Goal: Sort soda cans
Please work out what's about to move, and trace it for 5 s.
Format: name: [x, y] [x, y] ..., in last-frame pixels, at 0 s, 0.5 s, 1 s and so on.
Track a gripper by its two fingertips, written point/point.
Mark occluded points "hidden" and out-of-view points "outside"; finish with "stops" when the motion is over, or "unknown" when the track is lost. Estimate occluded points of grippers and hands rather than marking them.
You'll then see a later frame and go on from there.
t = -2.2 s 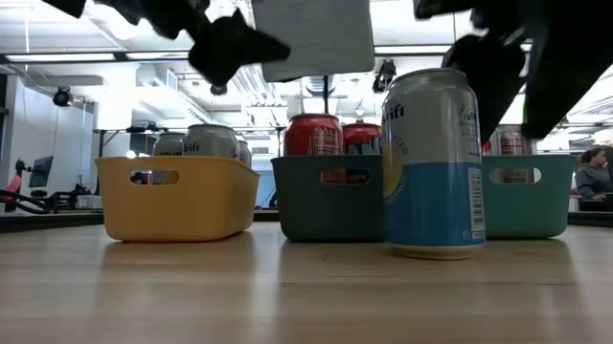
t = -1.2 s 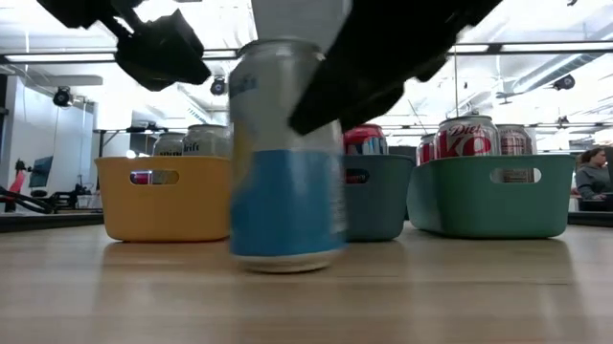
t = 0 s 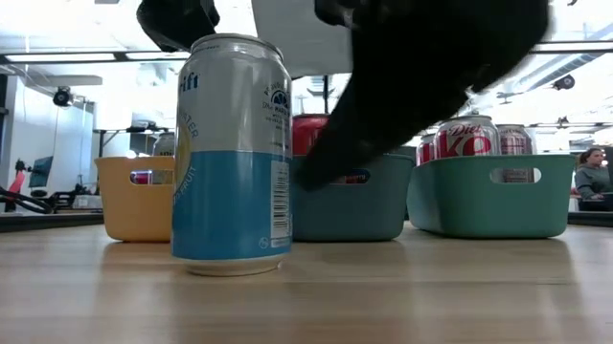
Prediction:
white and blue Spindrift can: [233, 156] [186, 161] [217, 169] [217, 169] [217, 169] [208, 151] [175, 97] [150, 83] [154, 134] [153, 159] [151, 176]
left gripper: [196, 50]/[207, 55] [201, 63]/[218, 25] [206, 62]/[220, 4] [226, 92]/[239, 41] [207, 145]/[245, 88] [201, 139]/[234, 94] [174, 85]/[199, 58] [158, 71]/[159, 57] [165, 117]/[161, 102] [169, 132]/[162, 118] [173, 121]/[163, 103]
right gripper: [300, 185]/[312, 184] [232, 186]/[255, 189] [225, 177]/[253, 182] [217, 177]/[257, 183] [212, 177]/[260, 183] [220, 172]/[266, 180] [233, 160]/[271, 171] [232, 151]/[269, 164] stops

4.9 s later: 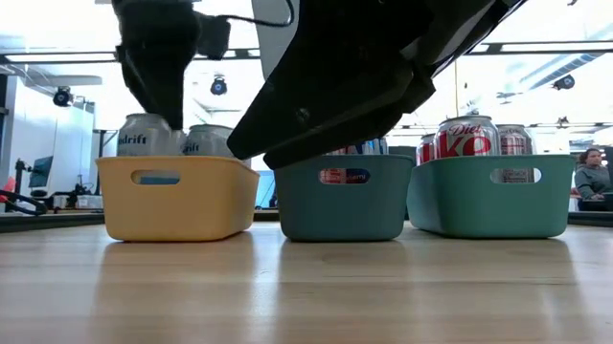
left gripper: [177, 130]/[163, 118] [154, 87]/[165, 40] [117, 82]/[127, 34] [111, 150]/[121, 130] [111, 190]/[120, 187] [116, 190]/[124, 187] [112, 191]/[120, 187] [100, 186]/[110, 183] [106, 147]/[110, 144] [127, 88]/[122, 83] [119, 39]/[111, 34]
right gripper: [232, 153]/[268, 165] [232, 153]/[270, 166] [239, 163]/[274, 173] [240, 162]/[272, 171] [243, 163]/[272, 170] [246, 165]/[274, 171] [247, 164]/[274, 170] [247, 153]/[274, 163] outside outside [192, 62]/[214, 73]

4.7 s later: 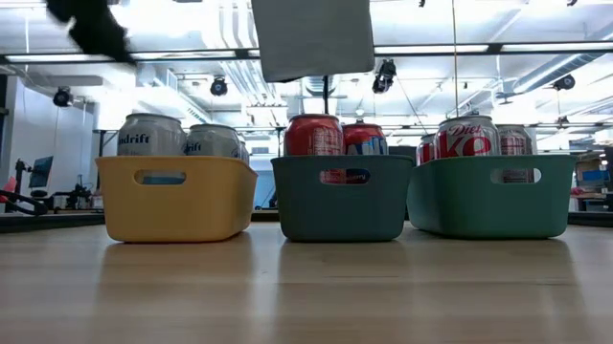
left gripper: [135, 65]/[126, 59] [108, 22]/[102, 17] [138, 28]/[130, 29] [149, 32]/[145, 40] [147, 33]/[150, 50] [145, 35]/[156, 61] [142, 34]/[158, 65] [142, 47]/[161, 76] [141, 66]/[163, 94] [138, 70]/[165, 98] [140, 75]/[166, 103]
right gripper: outside [192, 62]/[214, 73] [257, 25]/[266, 35] [323, 16]/[333, 33] [390, 28]/[409, 55] [456, 39]/[485, 77] [477, 68]/[511, 106] [475, 92]/[511, 124] stops

